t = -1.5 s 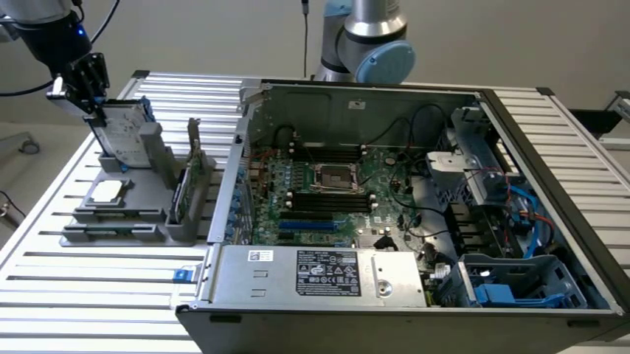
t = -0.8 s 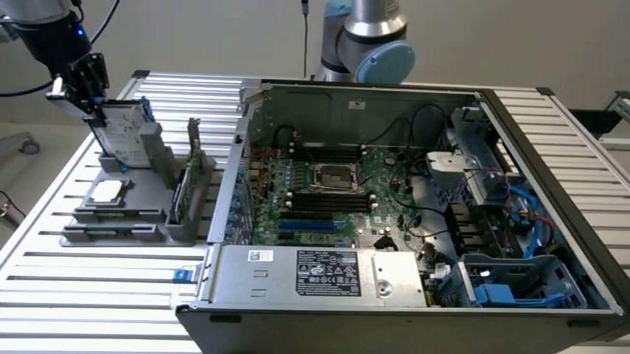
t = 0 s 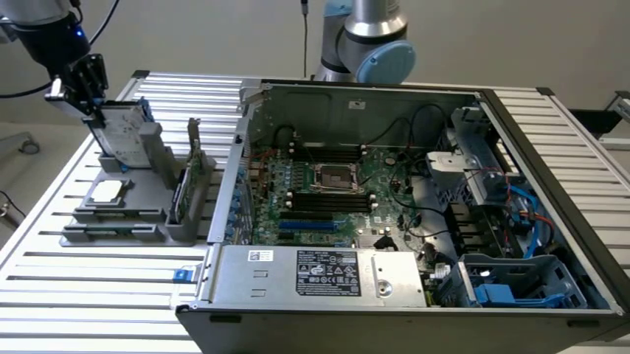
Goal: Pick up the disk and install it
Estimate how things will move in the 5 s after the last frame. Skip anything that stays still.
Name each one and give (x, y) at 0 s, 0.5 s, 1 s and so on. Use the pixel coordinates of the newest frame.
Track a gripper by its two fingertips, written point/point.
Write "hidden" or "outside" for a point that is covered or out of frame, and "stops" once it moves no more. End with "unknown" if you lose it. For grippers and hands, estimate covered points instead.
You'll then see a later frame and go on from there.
hard disk in blue caddy: (127, 135) (127, 135) (126, 135) (126, 135) (126, 135) (122, 127) (117, 118) (113, 108) (112, 97) (116, 85) (123, 72)
gripper: (107, 121)/(103, 129) (107, 122)/(102, 130) (106, 122)/(102, 131) (106, 122)/(102, 131) (106, 121)/(102, 130) (103, 115)/(98, 124) (98, 105)/(93, 113) (92, 94)/(87, 102) (90, 82)/(85, 90) (92, 69)/(86, 78) (99, 56)/(93, 64)

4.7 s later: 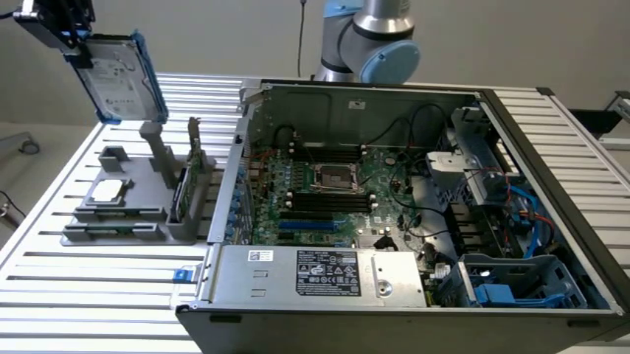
hard disk in blue caddy: (117, 80) (127, 67) (137, 55) (147, 42) (157, 30) (169, 18) (181, 8) (191, 3) (204, 3) (221, 3) (238, 4)
gripper: (94, 64)/(89, 72) (102, 50)/(96, 59) (110, 35)/(105, 44) (120, 20)/(114, 28) (129, 3)/(124, 11) outside outside outside outside outside outside

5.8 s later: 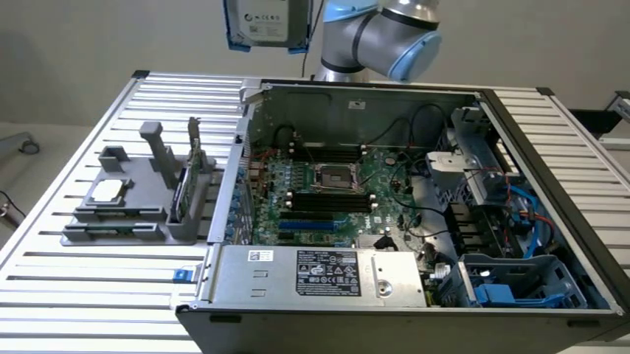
hard disk in blue caddy: (269, 5) (285, 6) (300, 9) (310, 13) (321, 17) (331, 23) (341, 29) (353, 37) (366, 45) (381, 54) (397, 63)
gripper: outside outside outside outside outside outside outside/(314, 7) (323, 4)/(325, 17) (335, 14)/(337, 27) (349, 25)/(351, 38) (363, 36)/(367, 50)

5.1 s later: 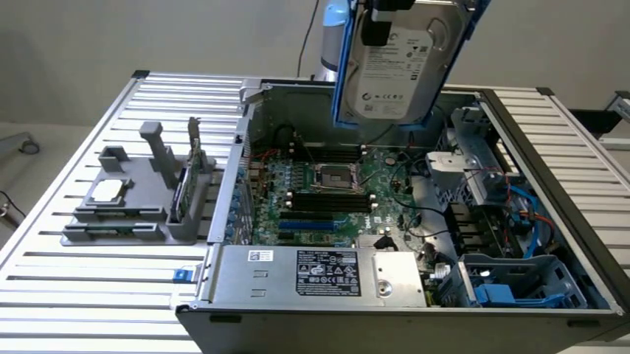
hard disk in blue caddy: (401, 65) (418, 75) (435, 85) (453, 96) (473, 108) (491, 118) (510, 129) (527, 140) (544, 151) (561, 162) (568, 172)
gripper: (367, 38)/(370, 52) (382, 49)/(387, 64) (399, 61)/(404, 77) (416, 73)/(422, 89) (435, 85)/(442, 102) (453, 96)/(462, 114) (473, 108)/(482, 127) (492, 120)/(502, 140) (514, 130)/(525, 151) (534, 139)/(547, 161) (548, 148)/(561, 171)

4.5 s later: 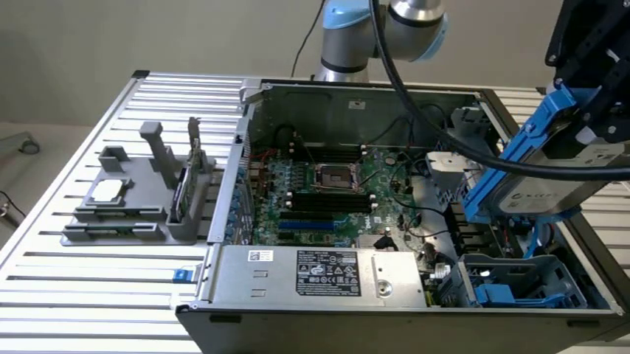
hard disk in blue caddy: (561, 162) (568, 172) (574, 181) (577, 189) (579, 195) (580, 199) (581, 202) (582, 205) (582, 205) (581, 205) (575, 209)
gripper: (534, 139)/(547, 161) (548, 148)/(561, 171) (552, 159)/(566, 182) (555, 167)/(570, 191) (559, 175)/(574, 198) (562, 182)/(577, 205) (561, 183)/(576, 207) (561, 183)/(576, 207) (561, 183)/(576, 207) (560, 184)/(575, 207) (553, 187)/(567, 210)

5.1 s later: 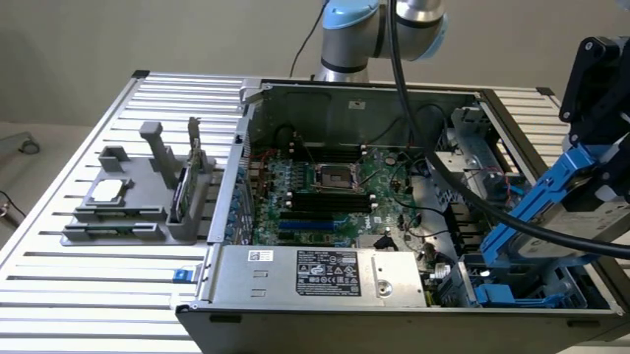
hard disk in blue caddy: (574, 209) (568, 213) (564, 216) (561, 219) (558, 222) (556, 224) (555, 226) (553, 228) (552, 230) stops
gripper: (552, 188)/(566, 211) (546, 191)/(560, 214) (542, 195)/(555, 218) (539, 199)/(551, 222) (537, 201)/(549, 224) (536, 203)/(547, 226) (534, 206)/(546, 228) (533, 208)/(544, 230) (531, 210)/(542, 232) stops

